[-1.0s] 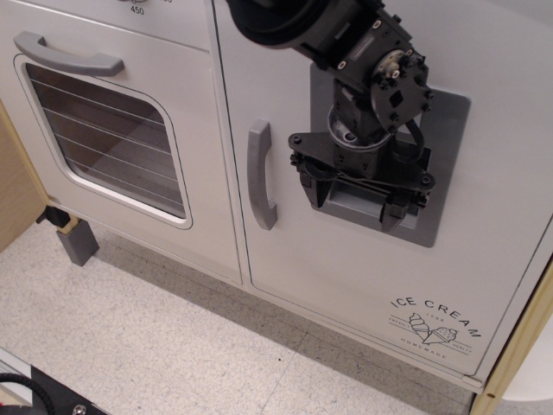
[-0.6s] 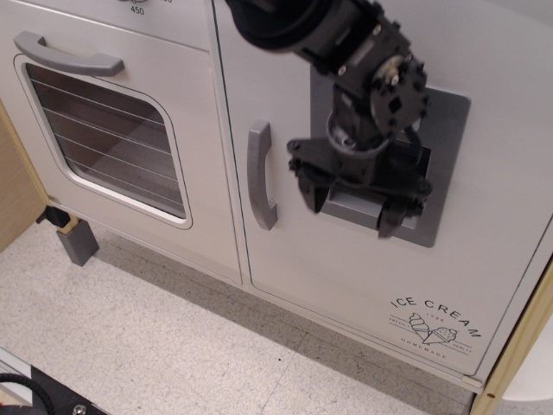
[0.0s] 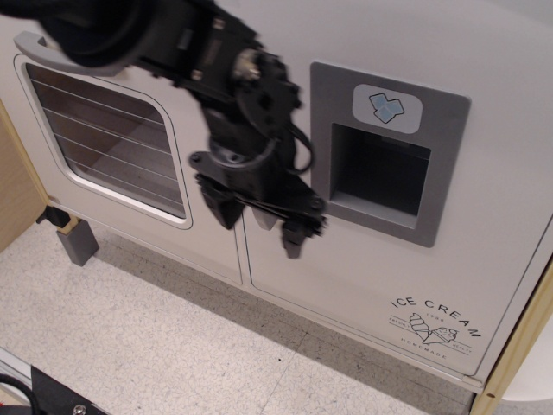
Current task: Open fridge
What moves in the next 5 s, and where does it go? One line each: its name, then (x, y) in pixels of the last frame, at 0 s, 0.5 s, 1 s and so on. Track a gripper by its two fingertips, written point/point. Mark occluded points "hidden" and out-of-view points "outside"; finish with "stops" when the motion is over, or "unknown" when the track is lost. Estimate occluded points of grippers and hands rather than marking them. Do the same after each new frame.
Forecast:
white toy fridge door: (377, 166) (377, 166) (377, 166) (377, 166) (377, 166) (368, 182) (367, 182) (372, 174) (372, 174) (373, 173) (368, 181)
black robot gripper: (229, 229)/(293, 258) (194, 193)/(255, 216) (210, 177)/(271, 199) (236, 172)/(276, 187) (243, 176)/(264, 182) (218, 203)/(245, 212) (165, 206)/(223, 233) (114, 137)/(183, 144) (108, 99)/(179, 97) (102, 62)/(175, 50) (101, 49)/(175, 34)

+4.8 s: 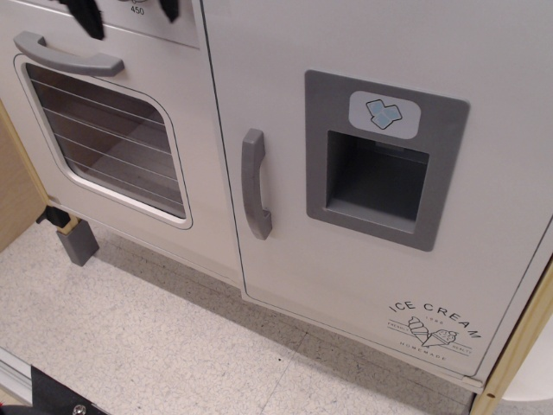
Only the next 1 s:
white toy fridge door: (373, 172) (359, 193) (344, 215)
black robot gripper: (98, 39)/(172, 22) (104, 65)/(180, 53) (110, 91)/(189, 84)

